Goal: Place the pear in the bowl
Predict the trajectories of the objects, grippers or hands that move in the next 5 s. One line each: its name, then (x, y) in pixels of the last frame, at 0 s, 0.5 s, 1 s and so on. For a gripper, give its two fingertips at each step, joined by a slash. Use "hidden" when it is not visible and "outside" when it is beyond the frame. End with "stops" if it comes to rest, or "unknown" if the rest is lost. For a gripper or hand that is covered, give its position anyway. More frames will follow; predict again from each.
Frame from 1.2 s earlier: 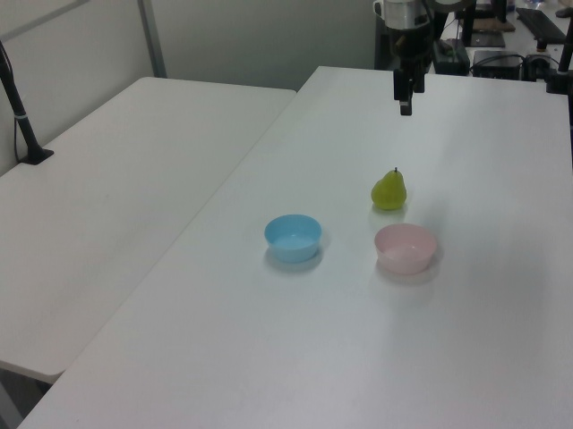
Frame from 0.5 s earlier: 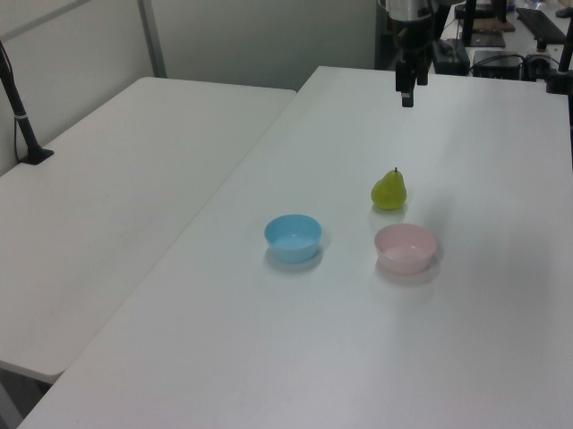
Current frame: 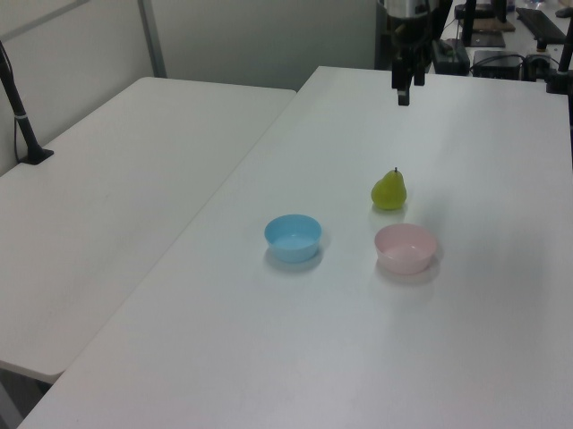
green pear: (389, 192) (389, 192) (389, 192) (386, 182) (383, 169) (389, 156) (396, 202) (403, 231) (410, 244) stops
gripper: (418, 88)/(404, 107) (392, 143)/(384, 164) (390, 174)/(386, 198) (392, 183)/(390, 201) (385, 166)/(382, 183) (390, 147)/(390, 164) (394, 193)/(398, 213) (399, 228)/(405, 252) (388, 198)/(394, 228) (396, 108)/(388, 128) (410, 90)/(400, 109)

